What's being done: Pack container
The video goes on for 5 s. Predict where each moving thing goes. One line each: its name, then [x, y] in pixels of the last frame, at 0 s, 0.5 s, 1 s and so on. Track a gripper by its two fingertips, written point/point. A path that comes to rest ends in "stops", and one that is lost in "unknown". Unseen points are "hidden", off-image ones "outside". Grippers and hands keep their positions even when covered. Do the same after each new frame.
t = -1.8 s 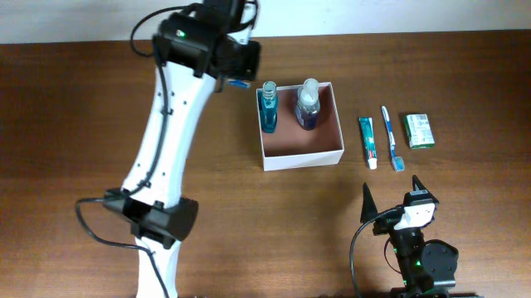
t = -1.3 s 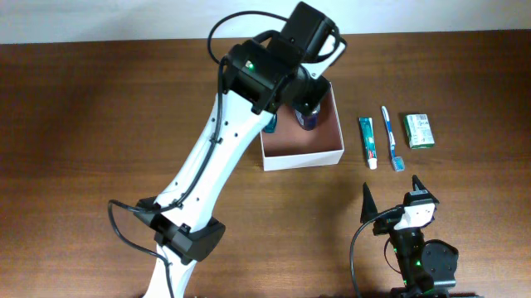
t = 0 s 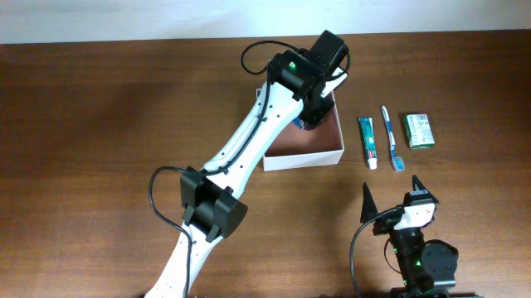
blue razor: [308, 118] [308, 117] [309, 117] [312, 127] [309, 131] [302, 132] [301, 137] [299, 142] [298, 147] stops
robot's left gripper: [309, 109]/[311, 110] [308, 110]/[310, 111] [310, 108]/[312, 110] [320, 122]/[322, 124] [315, 126]/[317, 128] [305, 126]/[306, 128] [298, 126]/[300, 127] [295, 126]/[302, 133] [292, 123]/[305, 136] [289, 98]/[306, 115] [217, 78]/[251, 95]

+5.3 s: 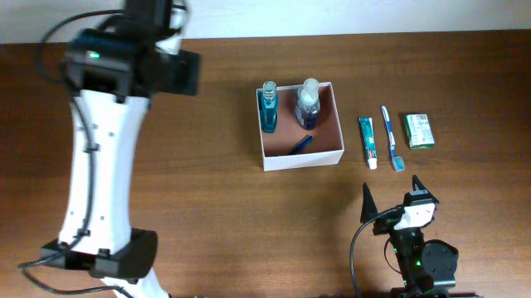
robot's left gripper: [143, 70]/[186, 76] [117, 100]/[157, 97] [121, 101]/[165, 98] stops
robot's right gripper: [366, 184]/[409, 178] [366, 184]/[409, 178] [365, 185]/[408, 178] [357, 185]/[400, 171] [382, 153]/[434, 141] [431, 92]/[480, 88] [415, 101]/[453, 100] [414, 116]/[451, 113] [410, 124]/[446, 121] [411, 124]/[447, 122] [408, 127]/[443, 125]

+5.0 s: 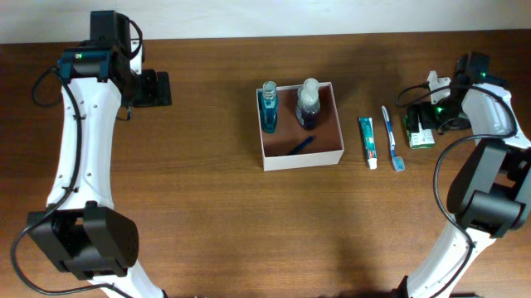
green and white soap box: [419, 131] [419, 131] [419, 131] [419, 131] [420, 131] [423, 133] [423, 119] [384, 119] [364, 129] [336, 137] [322, 135]
robot's right gripper: [408, 127]/[443, 125] [404, 132]/[439, 131] [404, 133]/[438, 132] [402, 134]/[436, 132] [409, 131]/[430, 130] [414, 134]/[424, 133] [411, 116]/[423, 117] [371, 117]/[382, 117] [356, 130]/[368, 130] [325, 137]/[336, 136] [311, 135]/[323, 130]

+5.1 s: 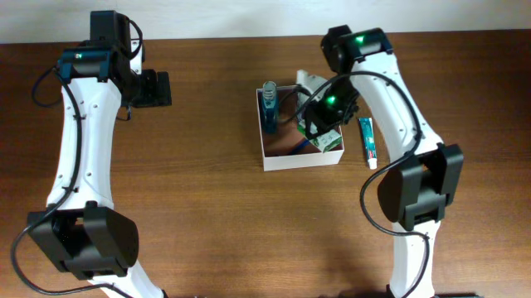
green and white soap box: [320, 134] [312, 127] [310, 127] [309, 147] stops
robot's right gripper: [308, 137]/[320, 130] [303, 132]/[311, 120] [305, 133]/[309, 119] [304, 138]/[308, 120] [308, 146]/[314, 126] [311, 129]/[322, 100] [373, 100]/[413, 85] [367, 96]/[406, 92] [358, 123]/[395, 123] [356, 134]/[391, 134] [349, 144]/[384, 143]

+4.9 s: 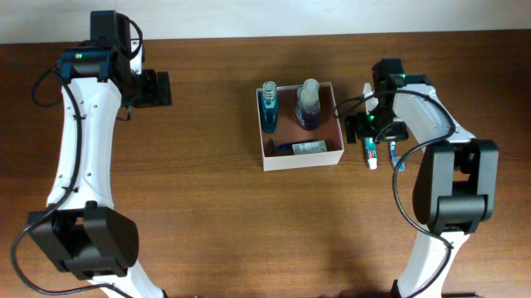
toothpaste tube: [368, 142] [368, 142] [368, 142] [368, 142] [370, 139] [375, 118] [353, 111] [334, 113] [322, 128] stops
robot's right gripper: [349, 142]/[384, 141] [349, 142]/[384, 141] [349, 145]/[383, 144] [359, 145]/[373, 145] [367, 143]/[368, 143] [372, 119]/[374, 119] [349, 114]/[350, 115] [331, 109]/[339, 110] [329, 104]/[350, 107] [377, 100]/[414, 105] [374, 123]/[410, 125]

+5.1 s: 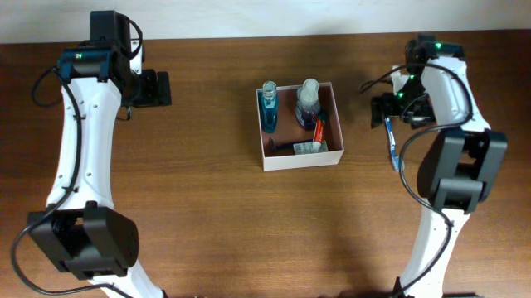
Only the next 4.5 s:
blue and white toothbrush: [392, 139] [392, 139] [392, 139] [382, 129] [372, 119] [353, 108] [375, 92] [350, 108] [317, 128] [309, 133]
robot's right gripper: [373, 127]/[408, 128] [371, 137]/[403, 137] [384, 136]/[391, 136] [386, 140]/[386, 140] [375, 119]/[375, 119] [347, 103]/[347, 103] [381, 84]/[381, 84] [348, 111]/[348, 111] [318, 124]/[318, 124] [312, 128]/[313, 128]

